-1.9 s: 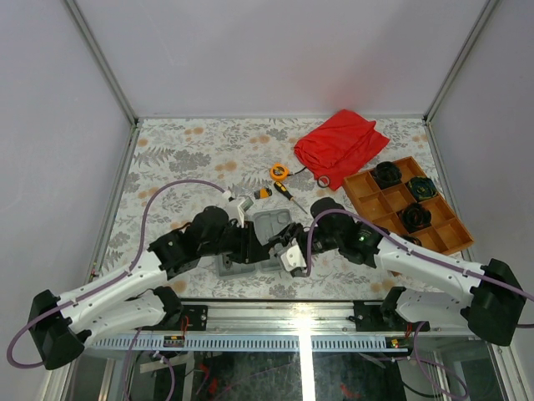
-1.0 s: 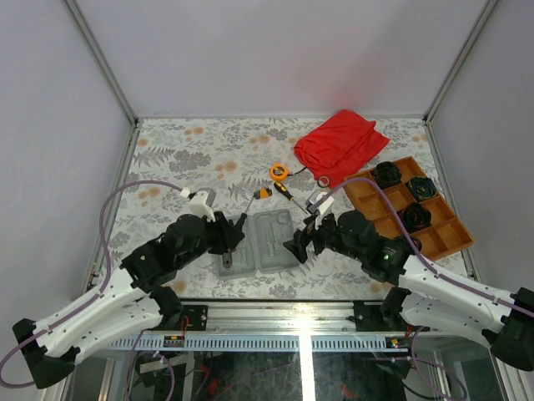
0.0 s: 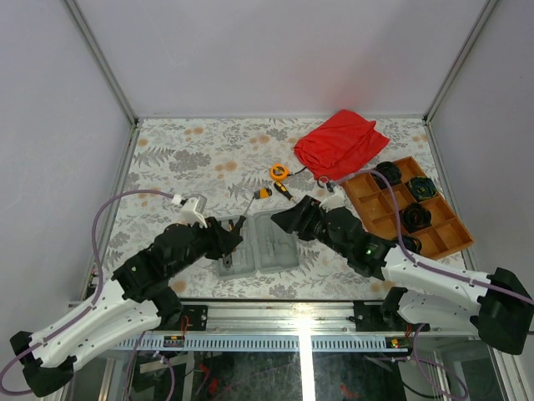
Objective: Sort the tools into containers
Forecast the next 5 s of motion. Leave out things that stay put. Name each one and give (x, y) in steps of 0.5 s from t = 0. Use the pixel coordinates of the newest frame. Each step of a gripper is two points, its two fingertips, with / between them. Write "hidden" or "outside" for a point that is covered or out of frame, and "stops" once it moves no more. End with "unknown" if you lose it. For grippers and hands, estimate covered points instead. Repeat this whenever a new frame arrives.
grey plastic tool case: (258, 243) (258, 243) (258, 243) (258, 243) (258, 243) (266, 240) (279, 239) (286, 239) stops
orange-handled pliers: (227, 242) (227, 242) (227, 242) (227, 242) (227, 242) (238, 239) (252, 239) (259, 241) stops
black and yellow screwdriver: (242, 220) (251, 222) (251, 222) (272, 227) (283, 242) (287, 247) (299, 247) (316, 247) (322, 250) (318, 253) (312, 252)
robot's left gripper: (236, 237)/(241, 237) (243, 240)/(248, 241) (246, 242)/(251, 243) (232, 244)/(248, 244) (210, 254)/(233, 245) (225, 261)/(238, 258) (251, 263)/(259, 262) (246, 260)/(262, 258) (234, 246)/(249, 242) (238, 241)/(250, 237) (244, 237)/(249, 235)
robot's right gripper: (272, 216)/(284, 220) (245, 224)/(253, 229) (246, 223)/(248, 225) (267, 223)/(270, 225) (282, 245)/(286, 246) (281, 251)/(285, 251) (292, 251)/(296, 251) (316, 247)/(320, 248) (318, 252)/(322, 252) (314, 255)/(318, 255) (313, 255)/(318, 254)

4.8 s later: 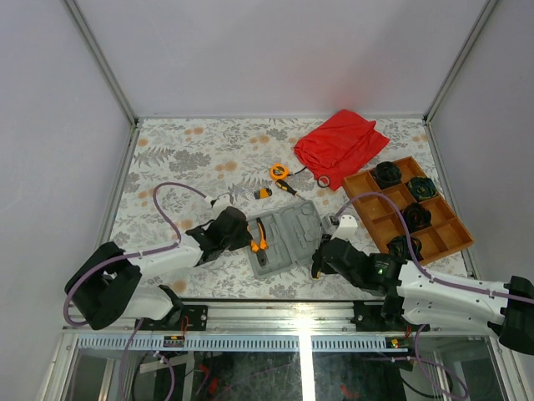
black and yellow screwdriver: (319, 253) (299, 249) (284, 246) stops
robot's left gripper: (244, 237)/(249, 235) (241, 239)/(248, 237) (230, 239)/(251, 234) (224, 245)/(249, 238) (224, 248)/(249, 241) (222, 248)/(247, 241) (224, 247)/(249, 241) (234, 246)/(256, 242) (244, 247)/(254, 244) stops
robot's right gripper: (314, 256)/(319, 255) (300, 250)/(304, 249) (280, 250)/(284, 248) (279, 250)/(283, 248) (276, 248)/(280, 246) (277, 248)/(281, 246) (279, 247)/(287, 244) (280, 241)/(286, 239) (283, 245)/(288, 243) stops

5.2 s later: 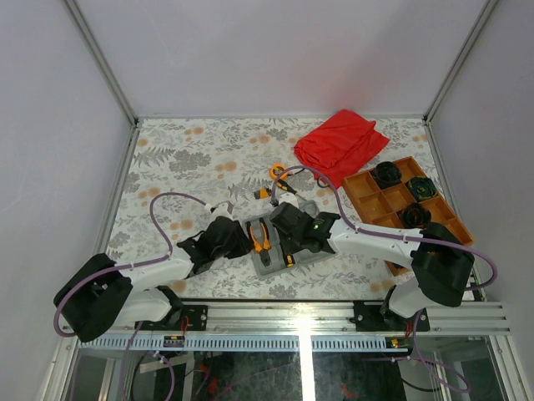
robot's left gripper: (248, 245)/(252, 244) (248, 245)/(252, 243) (247, 245)/(251, 244) (247, 245)/(251, 244) (248, 245)/(250, 244) (247, 245)/(249, 244) (239, 248)/(244, 247) (233, 236)/(245, 234) (222, 220)/(238, 220) (222, 224)/(238, 225) (224, 225)/(239, 227)
robot's right gripper: (285, 246)/(289, 244) (283, 242)/(287, 241) (280, 242)/(284, 241) (281, 243)/(283, 242) (281, 245)/(283, 245) (280, 249)/(281, 248) (273, 251)/(280, 248) (292, 207)/(305, 203) (289, 198)/(302, 190) (287, 197)/(296, 188) (291, 196)/(295, 192)

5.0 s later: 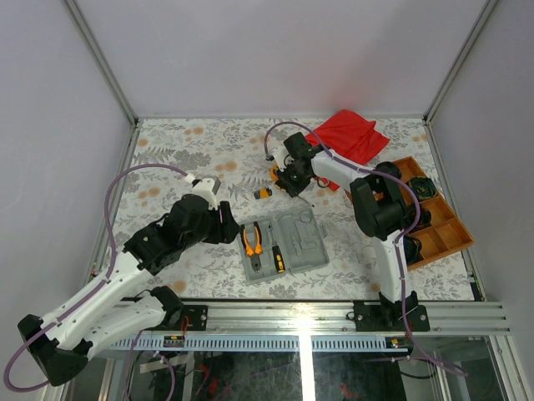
black and yellow screwdriver: (294, 192) (297, 192) (299, 165) (284, 191) (268, 219) (256, 242) (265, 245) (274, 248) (277, 249) (273, 247) (269, 246)
robot's left gripper: (224, 225)/(239, 227) (224, 226)/(239, 227) (220, 223)/(237, 225) (214, 221)/(236, 223) (240, 234)/(255, 231) (254, 235)/(255, 235) (254, 234)/(255, 234) (238, 237)/(247, 234) (225, 246)/(239, 241) (232, 248)/(243, 244) (234, 251)/(244, 248)
robot's right gripper: (292, 196)/(295, 192) (296, 194)/(298, 191) (298, 167)/(302, 164) (279, 222)/(282, 220) (255, 252)/(258, 251) (248, 246)/(251, 246) (252, 245)/(255, 245) (270, 247)/(274, 247) (276, 241)/(281, 241) (268, 243)/(272, 243) (264, 244)/(268, 244)

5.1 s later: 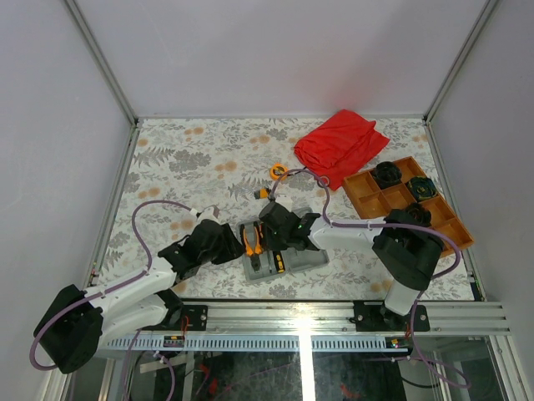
robot's right gripper: (264, 244)/(268, 244) (262, 244)/(272, 244) (266, 241)/(275, 240) (274, 243)/(282, 241) (265, 234)/(270, 233) (269, 238)/(273, 237) (267, 239)/(269, 238) (269, 239)/(271, 239) (266, 238)/(269, 238) stops

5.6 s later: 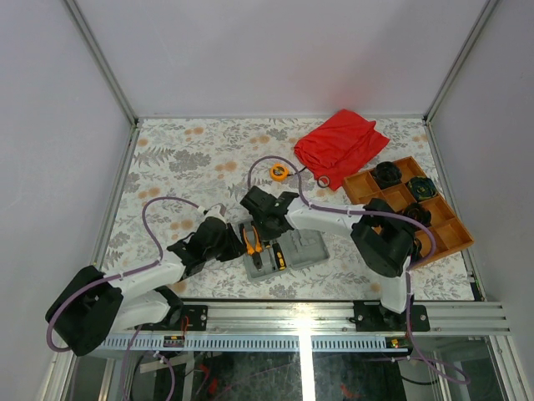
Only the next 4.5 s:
grey plastic tool case: (284, 242) (284, 241) (281, 241) (280, 247) (279, 252) (282, 255) (285, 257) stops
orange-handled pliers: (253, 245) (253, 245) (251, 243) (251, 246) (250, 249) (252, 252) (253, 256) stops
black and yellow screwdriver: (276, 246) (276, 245) (275, 244) (273, 250) (272, 256) (274, 259) (276, 262) stops
black and yellow screwdriver: (268, 245) (268, 244) (266, 242) (265, 247) (264, 252) (266, 255) (268, 258) stops
robot's left gripper: (243, 250)/(246, 249) (245, 249)/(247, 249) (240, 242)/(243, 241) (234, 244)/(237, 244) (241, 249)/(243, 248) (242, 252)/(244, 251) (244, 261)/(246, 261) stops
robot's right gripper: (266, 243)/(268, 243) (266, 246)/(268, 245) (260, 236)/(261, 236) (256, 238)/(257, 237) (261, 251)/(266, 249) (263, 254)/(269, 253) (269, 260)/(272, 259) (267, 256)/(271, 255) (267, 259)/(269, 259) (269, 262)/(269, 262)

